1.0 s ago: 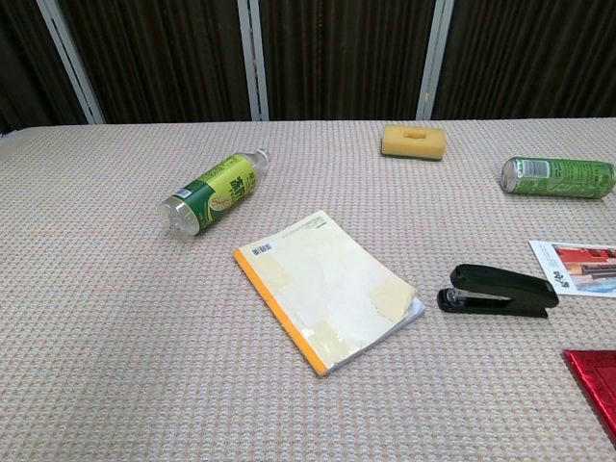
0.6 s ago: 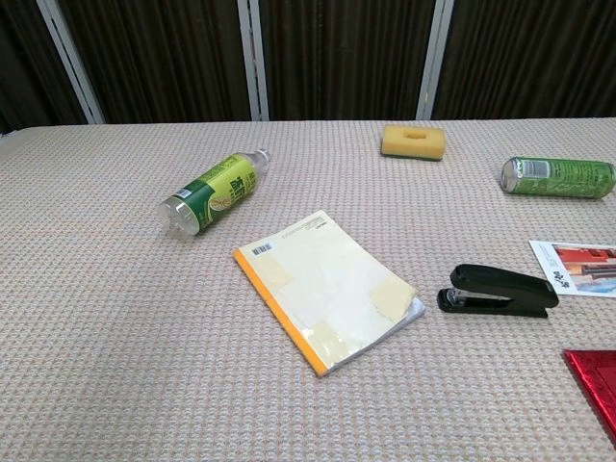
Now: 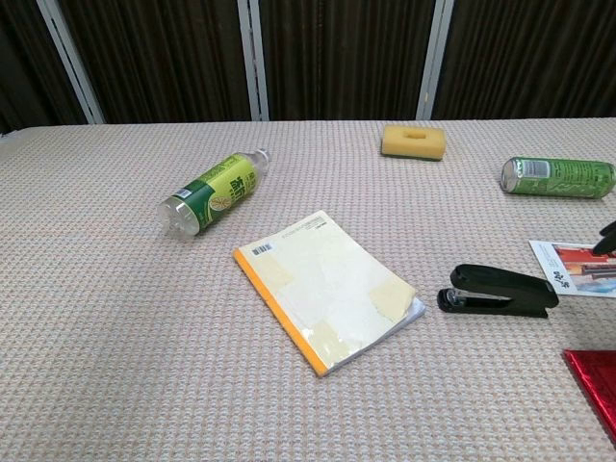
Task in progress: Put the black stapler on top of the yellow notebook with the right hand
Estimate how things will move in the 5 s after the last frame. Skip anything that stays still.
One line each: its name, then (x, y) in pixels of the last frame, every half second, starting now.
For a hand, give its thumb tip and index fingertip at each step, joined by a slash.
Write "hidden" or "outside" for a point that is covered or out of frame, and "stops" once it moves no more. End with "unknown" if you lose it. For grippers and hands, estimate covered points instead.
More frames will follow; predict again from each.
black stapler: (498, 291) (498, 291) (498, 291) (496, 289) (491, 284) (512, 243) (495, 208) (384, 249) (303, 276) (289, 271) (299, 267)
right robot hand: (614, 337)/(593, 252) (599, 332)/(549, 245) (547, 327)/(506, 253) (528, 313)/(510, 271) (517, 295)/(509, 267) (535, 248)/(532, 219) (520, 214)/(519, 182) (408, 255)/(411, 224) (326, 280)/(331, 252) (309, 275)/(315, 248) (318, 269)/(323, 244)

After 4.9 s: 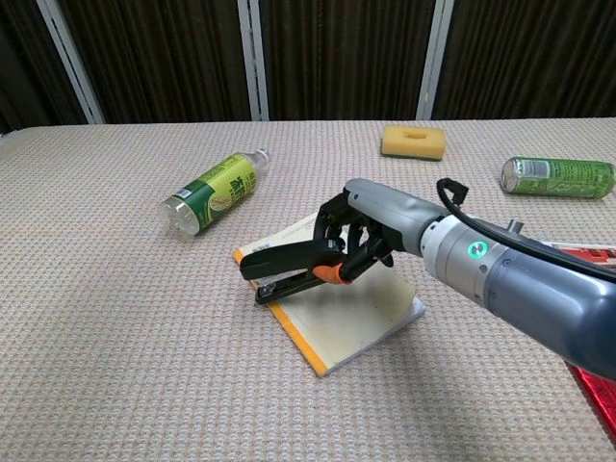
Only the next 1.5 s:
black stapler: (294, 269) (321, 260) (336, 277) (337, 281)
right robot hand: (313, 270)/(318, 245) (341, 261)/(346, 237) (358, 278)/(338, 199) (409, 252)/(383, 159)

